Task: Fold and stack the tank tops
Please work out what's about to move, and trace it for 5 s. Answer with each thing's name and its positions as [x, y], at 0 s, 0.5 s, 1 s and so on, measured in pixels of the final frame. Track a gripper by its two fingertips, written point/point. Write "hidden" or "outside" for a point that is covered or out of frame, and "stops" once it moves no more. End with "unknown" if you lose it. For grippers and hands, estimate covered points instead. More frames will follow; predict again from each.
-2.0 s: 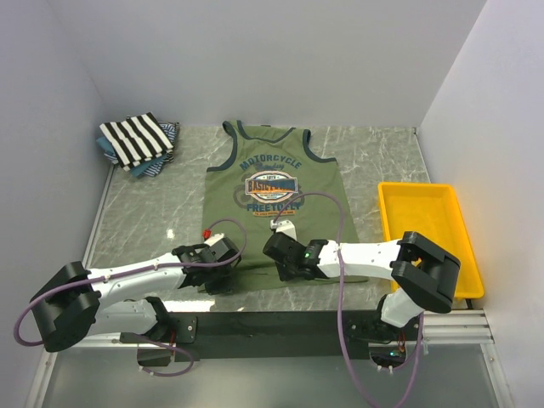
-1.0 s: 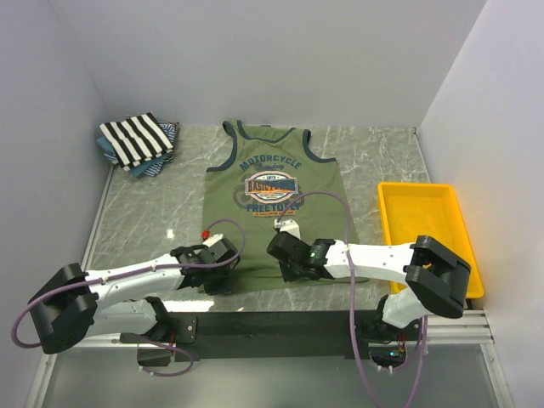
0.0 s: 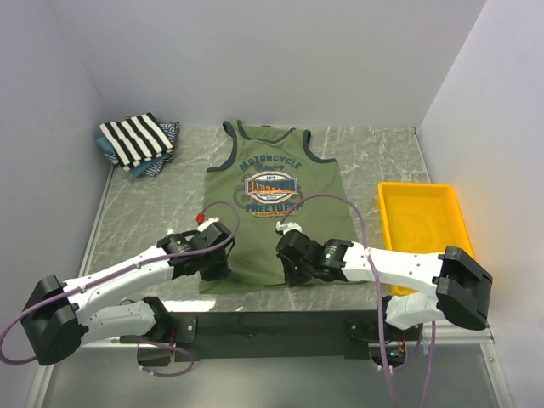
robot's left gripper: [227, 276]/[229, 275] [216, 282]/[217, 281] [203, 280]/[203, 280] [196, 266]/[196, 266] [199, 208]/[208, 202] [183, 172]/[189, 168] [189, 170]/[194, 167] [189, 170]/[194, 166] [191, 168]/[197, 164] [198, 185]/[203, 180] [199, 194]/[205, 189]
robot's right gripper: [286, 281]/[286, 281] [288, 282]/[288, 282] [291, 285]/[291, 285] [287, 282]/[293, 280] [271, 257]/[278, 256] [199, 286]/[204, 283] [196, 287]/[202, 284] [201, 290]/[207, 287] [203, 294]/[203, 294] [218, 301]/[218, 301] [219, 298]/[219, 298]

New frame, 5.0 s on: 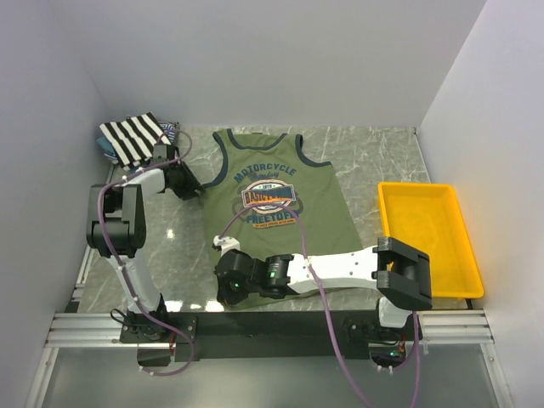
olive green tank top: [277, 223] [277, 223] [270, 225] [257, 228] [268, 227] stops
robot's left gripper: [199, 194]/[205, 189] [202, 191]/[204, 188] [192, 182]/[192, 182] [181, 181]/[181, 181] [223, 166]/[223, 166] [238, 171]/[238, 171] [246, 174]/[246, 174] [242, 174]/[253, 170] [200, 164]/[205, 160] [211, 178]/[220, 172] [217, 176]/[218, 176]
robot's right gripper: [219, 298]/[219, 298] [220, 298]/[220, 298] [201, 303]/[201, 303] [193, 305]/[193, 305] [242, 292]/[242, 292] [254, 295]/[254, 295] [265, 299]/[265, 299] [268, 297]/[274, 296] [212, 295]/[218, 291] [223, 302]/[230, 298] [232, 306]/[232, 306]

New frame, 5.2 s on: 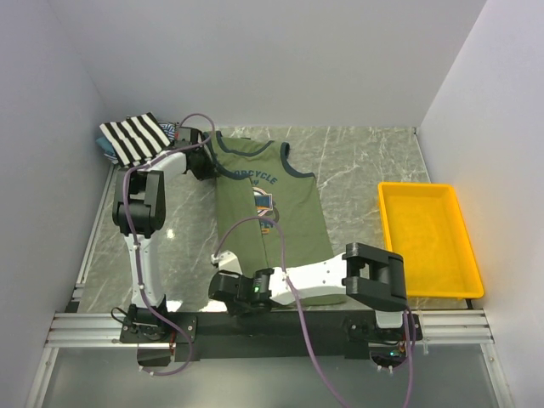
olive green tank top: [272, 227] [263, 227] [254, 226] [253, 226] [253, 226] [253, 226] [253, 226] [253, 226] [254, 226] [262, 228] [257, 228]
robot's left gripper: [218, 175]/[218, 175] [210, 171]/[210, 171] [197, 166]/[206, 160] [234, 169]/[242, 166] [287, 249]/[295, 250] [303, 275]/[316, 278] [307, 303]/[318, 307] [311, 303]/[320, 307] [316, 305]/[316, 305] [326, 305]/[326, 305] [300, 302]/[300, 302]
robot's right gripper: [231, 306]/[231, 306] [209, 304]/[209, 304] [213, 297]/[219, 294] [291, 194]/[297, 196] [304, 180]/[308, 182] [302, 183]/[306, 184] [304, 183]/[304, 183] [304, 183]/[304, 183] [303, 183]/[303, 183] [313, 181]/[313, 181] [294, 173]/[294, 173]

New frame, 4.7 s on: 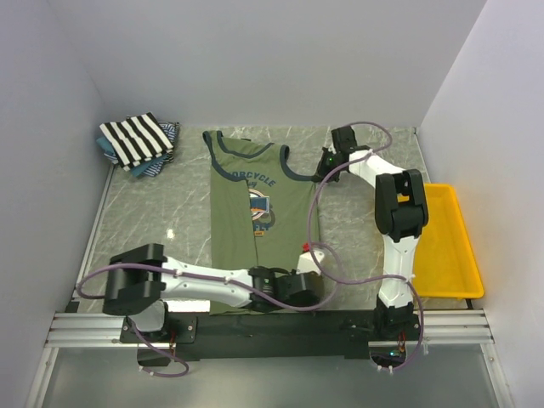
olive green tank top: [264, 228] [251, 228] stops
robot's left gripper: [317, 304]/[317, 304] [287, 305]/[287, 305] [265, 314]/[265, 314] [261, 316]/[261, 316] [259, 316]/[259, 316] [244, 298]/[254, 296] [216, 270]/[228, 264] [209, 299]/[224, 288] [202, 312]/[220, 301] [213, 314]/[218, 311] [220, 303]/[220, 303]
robot's right gripper: [313, 180]/[313, 180] [271, 166]/[271, 166] [254, 179]/[254, 179] [251, 177]/[251, 177] [246, 181]/[246, 181] [248, 169]/[255, 170] [286, 214]/[294, 216] [295, 285]/[304, 285] [285, 303]/[294, 304] [278, 310]/[286, 310] [287, 309]/[287, 309]

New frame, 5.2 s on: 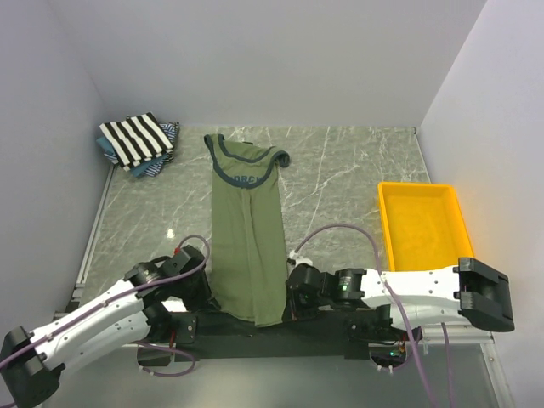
olive green tank top: [247, 231] [248, 226] [248, 209] [249, 198] stops
robot's left gripper: [219, 308]/[219, 308] [225, 294]/[225, 294] [226, 229]/[226, 229] [226, 195]/[226, 195] [211, 187]/[220, 180] [229, 250]/[241, 242] [215, 252]/[229, 240] [207, 247]/[220, 236] [213, 241]/[222, 234] [210, 246]/[225, 232] [210, 250]/[221, 241]
robot's right gripper: [284, 319]/[284, 319] [278, 300]/[278, 300] [267, 223]/[267, 223] [267, 189]/[267, 189] [271, 179]/[280, 180] [294, 239]/[304, 241] [280, 248]/[288, 250] [279, 244]/[288, 246] [277, 245]/[285, 247] [277, 242]/[286, 244] [275, 239]/[285, 242]

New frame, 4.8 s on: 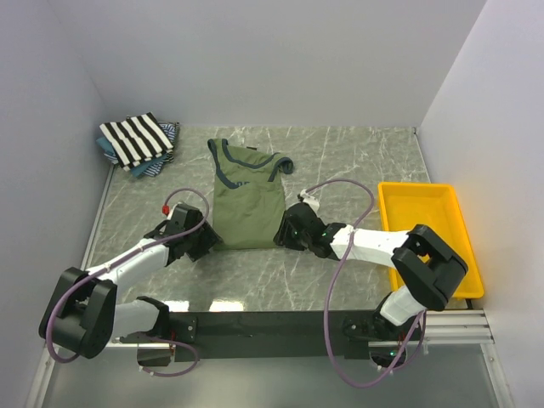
olive green tank top: [249, 198] [250, 203] [250, 214] [255, 231] [260, 247] [261, 251] [261, 251] [263, 252] [264, 254] [263, 258] [261, 261]
robot's left gripper: [208, 251]/[221, 240] [218, 244]/[221, 242] [226, 263]/[226, 263] [216, 297]/[223, 293] [249, 242]/[260, 239] [283, 273]/[292, 273] [281, 278]/[289, 278] [282, 280]/[290, 280] [279, 285]/[287, 285] [273, 292]/[280, 292] [264, 300]/[272, 301]
robot's right gripper: [275, 238]/[285, 241] [275, 241]/[282, 243] [287, 256]/[287, 256] [289, 303]/[295, 302] [315, 219]/[323, 224] [312, 216]/[317, 220] [307, 219]/[311, 223] [312, 212]/[312, 212] [322, 191]/[322, 191] [321, 184]/[329, 185] [314, 173]/[323, 175]

